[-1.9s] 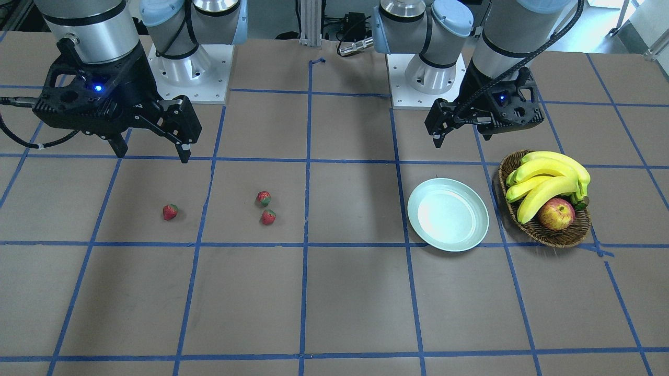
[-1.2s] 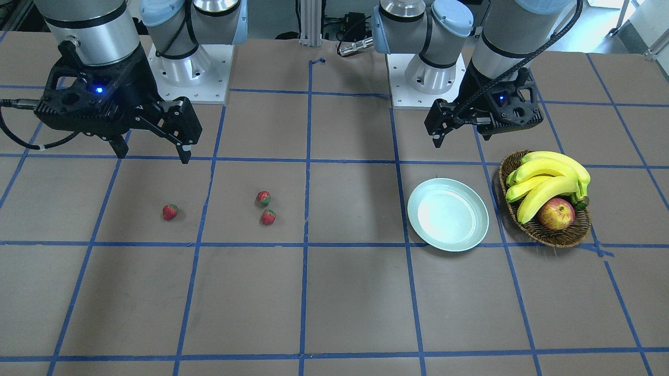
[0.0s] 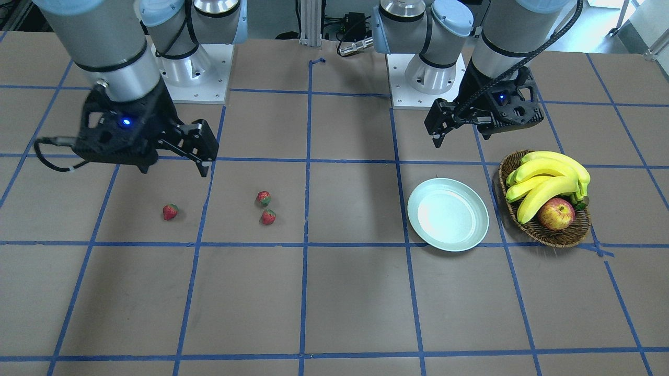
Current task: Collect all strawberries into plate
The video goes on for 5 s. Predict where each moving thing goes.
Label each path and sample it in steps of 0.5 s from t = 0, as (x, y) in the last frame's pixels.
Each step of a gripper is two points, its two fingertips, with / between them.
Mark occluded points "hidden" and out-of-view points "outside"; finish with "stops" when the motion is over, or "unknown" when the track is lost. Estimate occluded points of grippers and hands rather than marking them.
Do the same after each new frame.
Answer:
red strawberry: (268, 217) hidden hidden hidden (270, 217) (292, 216) (312, 214) (331, 212) (345, 210) stops
robot's left gripper: (482, 137)/(438, 145) (481, 138)/(437, 145) (481, 138)/(437, 145) (480, 137)/(436, 144) (480, 136)/(436, 143) (481, 135)/(437, 143) (481, 135)/(437, 142) (483, 132)/(439, 139) (481, 138)/(437, 145) (432, 180)/(392, 181) (419, 195)/(380, 194)
robot's right gripper: (203, 171)/(149, 168) (272, 194)/(228, 198) (286, 195)/(249, 199) (288, 208)/(256, 208) (281, 215)/(265, 215) (293, 216)/(281, 217) (341, 205)/(329, 206) (359, 201)/(341, 203) (328, 200)/(291, 200) (285, 196)/(250, 192) (278, 198)/(253, 195)

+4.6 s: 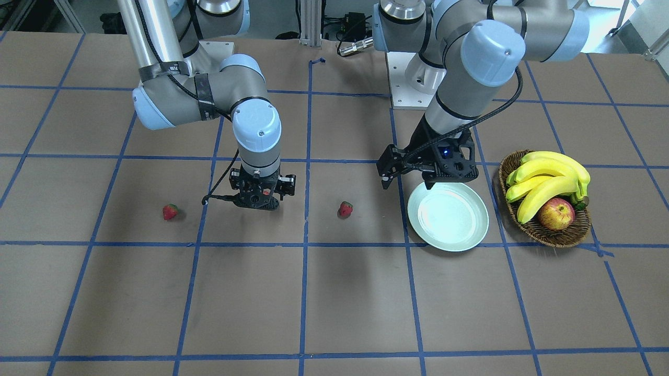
red strawberry: (263, 197) hidden hidden hidden (332, 196) (330, 195) (325, 193) hidden hidden hidden (324, 193)
red strawberry: (169, 212) (169, 212) (169, 212) (169, 212) (169, 212) (169, 212) (169, 212) (169, 212) (169, 212) (184, 211) (205, 209)
robot's left gripper: (427, 185)/(387, 185) (420, 194)/(381, 193) (443, 175)/(400, 178) (443, 175)/(400, 177) (438, 175)/(396, 177) (424, 178)/(383, 179) (380, 197)/(343, 194) (364, 199)/(330, 193) (360, 201)/(327, 195) (354, 209)/(328, 204) (347, 212)/(335, 209)
robot's right gripper: (283, 196)/(249, 193) (278, 198)/(254, 196) (282, 197)/(269, 196) (337, 190)/(325, 191) (349, 188)/(325, 191) (274, 201)/(238, 200) (203, 208)/(165, 202) (197, 216)/(164, 211) (188, 213)/(158, 210) (180, 213)/(166, 212) (218, 207)/(205, 208)

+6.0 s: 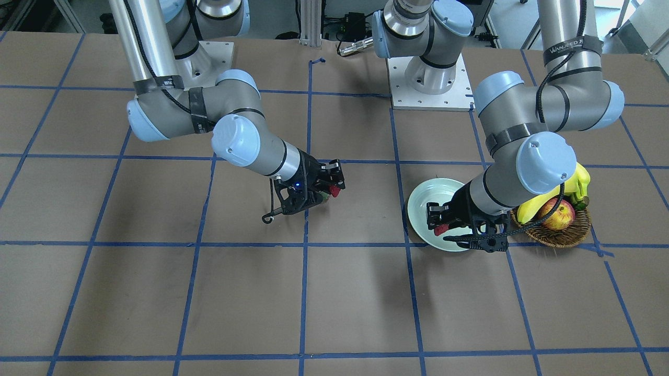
red strawberry: (440, 228) (434, 223) hidden hidden hidden hidden (421, 202) hidden hidden hidden hidden
red strawberry: (333, 189) (349, 206) (348, 216) (347, 219) (347, 219) (348, 218) (359, 220) (382, 226) (405, 232) (414, 226) (424, 220)
robot's left gripper: (441, 227)/(428, 226) (441, 219)/(428, 218) (453, 214)/(420, 212) (415, 206)/(379, 206) (360, 210)/(328, 218) (357, 202)/(327, 213) (350, 211)/(335, 217) (353, 219)/(344, 223) (402, 225)/(392, 229) (443, 217)/(433, 220) (456, 209)/(435, 215)
robot's right gripper: (343, 184)/(332, 189) (357, 183)/(339, 190) (340, 177)/(305, 185) (266, 153)/(220, 153) (219, 119)/(163, 121) (201, 142)/(141, 147) (196, 149)/(136, 149) (197, 154)/(139, 150) (199, 155)/(141, 150) stops

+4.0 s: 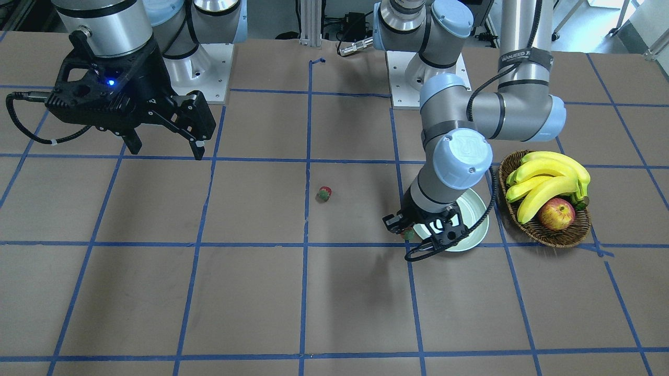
red strawberry: (406, 232) (415, 226) (424, 220) (429, 217) (429, 218) (429, 218) (428, 218) (428, 217) hidden hidden hidden
robot's left gripper: (404, 225)/(394, 229) (444, 217)/(434, 220) (457, 209)/(434, 215) (427, 203)/(390, 206) (366, 186)/(328, 184) (345, 186)/(311, 175) (342, 195)/(311, 182) (334, 198)/(315, 191) (334, 202)/(322, 198) (397, 225)/(383, 222) (463, 232)/(450, 229)

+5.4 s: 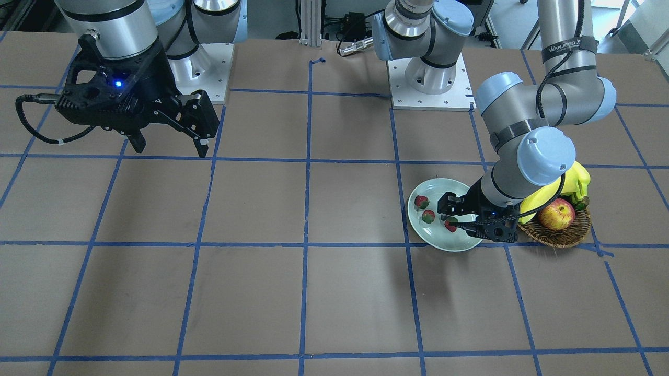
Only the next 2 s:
red strawberry: (451, 223) (447, 219) (443, 214) stops
robot's left gripper: (472, 223)/(445, 218) (494, 206)/(454, 204) (498, 160)/(451, 160) (477, 133)/(426, 129) (470, 122)/(418, 117)

